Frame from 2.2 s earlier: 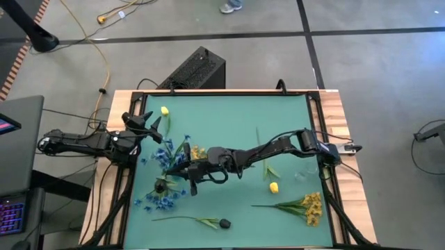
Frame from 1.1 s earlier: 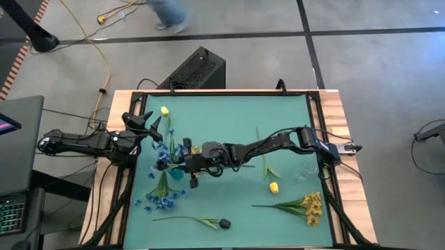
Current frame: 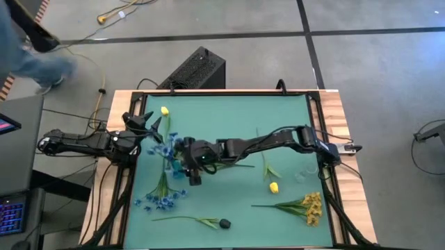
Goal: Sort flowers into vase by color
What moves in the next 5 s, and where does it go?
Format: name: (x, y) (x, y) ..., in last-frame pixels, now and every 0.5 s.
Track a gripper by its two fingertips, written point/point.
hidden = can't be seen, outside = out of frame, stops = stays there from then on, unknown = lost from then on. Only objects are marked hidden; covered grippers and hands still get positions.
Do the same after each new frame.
teal glass vase: (177, 170) (179, 170) (180, 170) (182, 169) (186, 167) (189, 164) (191, 159) stops
black tulip: (180, 152) (183, 152) (184, 154) (189, 151) (199, 148) (212, 146) (218, 143) stops
blue flower bunch: (170, 151) (175, 147) (176, 148) (188, 142) (204, 140) (219, 142) (222, 142) stops
robot's left gripper: (154, 112)/(161, 117) (154, 112)/(161, 117) (154, 112)/(161, 117) (155, 113)/(162, 118) (155, 112)/(162, 117) (156, 113)/(163, 118) (183, 132)/(186, 140) (199, 136)/(201, 146) (197, 144)/(200, 157) stops
robot's right gripper: (175, 171)/(174, 160) (185, 171)/(184, 159) (187, 176)/(186, 164) (194, 172)/(192, 160) (193, 173)/(192, 161) (210, 179)/(210, 168) (233, 183)/(232, 173) (245, 184)/(245, 177) stops

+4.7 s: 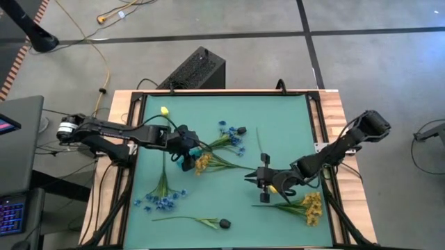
teal glass vase: (190, 158) (190, 158) (190, 157) (190, 157) (189, 157) (189, 156) (187, 153) (185, 150) (183, 146) stops
black tulip: (218, 143) (218, 143) (218, 143) (218, 143) (217, 143) (217, 142) (213, 135) (208, 126) (203, 117) (177, 122) (168, 127)
blue flower bunch: (222, 142) (222, 142) (222, 142) (222, 142) (222, 142) (222, 142) (219, 136) (214, 128) (209, 121) (186, 121) (179, 123)
robot's left gripper: (196, 144)/(199, 157) (196, 145)/(199, 158) (192, 148)/(195, 160) (193, 146)/(197, 158) (193, 151)/(196, 162) (194, 151)/(196, 161) (201, 149)/(203, 159) (198, 143)/(200, 153) (194, 138)/(194, 150) (184, 135)/(181, 149) (185, 136)/(183, 149)

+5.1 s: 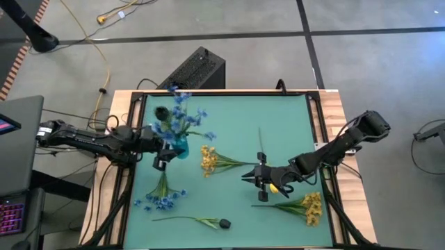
teal glass vase: (180, 146) (180, 150) (179, 152) (181, 155) (183, 157) stops
black tulip: (170, 127) (177, 134) (175, 134) (178, 137) (182, 139) stops
blue flower bunch: (180, 123) (188, 128) (187, 130) (190, 133) (193, 137) (196, 139) (194, 136) stops
robot's left gripper: (188, 136)/(186, 149) (188, 142)/(186, 155) (187, 144)/(185, 156) (190, 148)/(187, 161) (194, 153)/(190, 165) stops
robot's right gripper: (242, 180)/(242, 177) (237, 181)/(237, 178) (221, 179)/(221, 176) (214, 181)/(214, 178) (214, 184)/(213, 175) (212, 182)/(212, 170) (204, 169)/(205, 157) (193, 168)/(195, 156) (192, 167)/(196, 149) (184, 171)/(187, 152) (181, 169)/(184, 150)

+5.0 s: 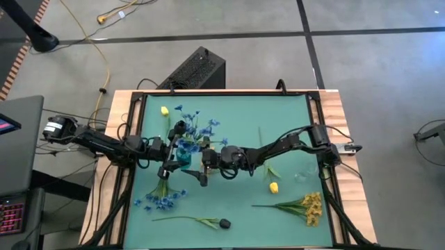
teal glass vase: (184, 158) (184, 157) (184, 155) (184, 152) (185, 153) (188, 158) (188, 157) (187, 153) (185, 147) (181, 137) (185, 134)
black tulip: (181, 140) (181, 139) (181, 137) (180, 135) (178, 137) (172, 146) (173, 146) (175, 143) (177, 136) (175, 125) (179, 121)
blue flower bunch: (193, 136) (192, 135) (192, 133) (191, 130) (189, 131) (182, 140) (182, 138) (184, 134) (184, 126) (178, 116) (182, 114)
robot's left gripper: (193, 150)/(190, 163) (193, 150)/(190, 162) (192, 145)/(191, 158) (192, 143)/(190, 155) (194, 146)/(193, 158) (196, 148)/(194, 160) (196, 150)/(195, 162) (196, 149)/(196, 160) (191, 138)/(194, 148) (184, 128)/(189, 136) (188, 126)/(194, 133)
robot's right gripper: (181, 169)/(184, 150) (181, 171)/(183, 151) (181, 167)/(182, 147) (181, 161)/(182, 147) (183, 164)/(185, 151) (187, 167)/(188, 154) (186, 166)/(187, 153) (187, 169)/(189, 151) (204, 159)/(208, 143) (208, 160)/(212, 144) (207, 160)/(211, 144)

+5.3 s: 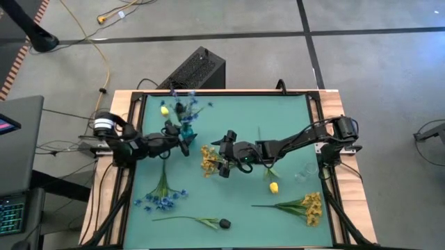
teal glass vase: (187, 133) (189, 135) (191, 138) (191, 139) (192, 139) (193, 141) stops
black tulip: (182, 119) (185, 123) (188, 128) (188, 128) (188, 128) (191, 131) stops
blue flower bunch: (185, 113) (188, 116) (192, 119) stops
robot's left gripper: (192, 126)/(198, 134) (198, 129)/(203, 137) (197, 128)/(203, 139) (197, 130)/(203, 141) (195, 132)/(200, 143) (191, 137)/(196, 147) (190, 145)/(194, 155) (189, 149)/(193, 159) (184, 146)/(188, 158) (180, 154)/(181, 167) (174, 169)/(173, 182)
robot's right gripper: (207, 160)/(211, 144) (207, 161)/(211, 145) (207, 161)/(211, 145) (207, 162)/(211, 145) (208, 160)/(211, 144) (208, 160)/(211, 144) (208, 162)/(211, 145) (208, 162)/(211, 145) (207, 160)/(211, 143) (207, 172)/(208, 155) (213, 192)/(211, 174)

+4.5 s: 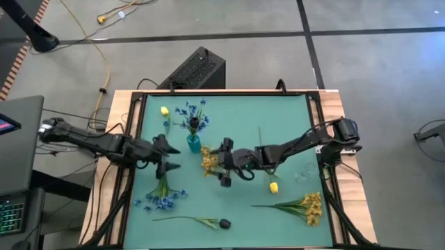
blue flower bunch: (162, 193) (162, 193) (162, 193) (162, 193) (162, 193) (163, 194) (160, 194) (161, 200) (168, 210) (173, 211) (178, 212)
yellow tulip: (166, 128) (166, 128) (166, 128) (166, 128) (166, 128) (166, 128) (173, 128) (177, 128) stops
robot's left gripper: (180, 154)/(181, 167) (174, 169)/(173, 182) (156, 170)/(163, 179) (159, 177)/(167, 186) (161, 177)/(169, 186) (162, 179)/(167, 185) (164, 178)/(164, 178) (169, 194)/(169, 194) (177, 201)/(177, 201) (189, 198)/(189, 198) (190, 201)/(190, 201)
robot's right gripper: (207, 172)/(208, 155) (213, 192)/(211, 174) (213, 193)/(211, 175) (215, 193)/(213, 175) (215, 190)/(213, 172) (215, 189)/(212, 171) (218, 201)/(215, 182) (225, 215)/(220, 196) (230, 222)/(225, 205) (213, 203)/(210, 193) (204, 191)/(200, 185)

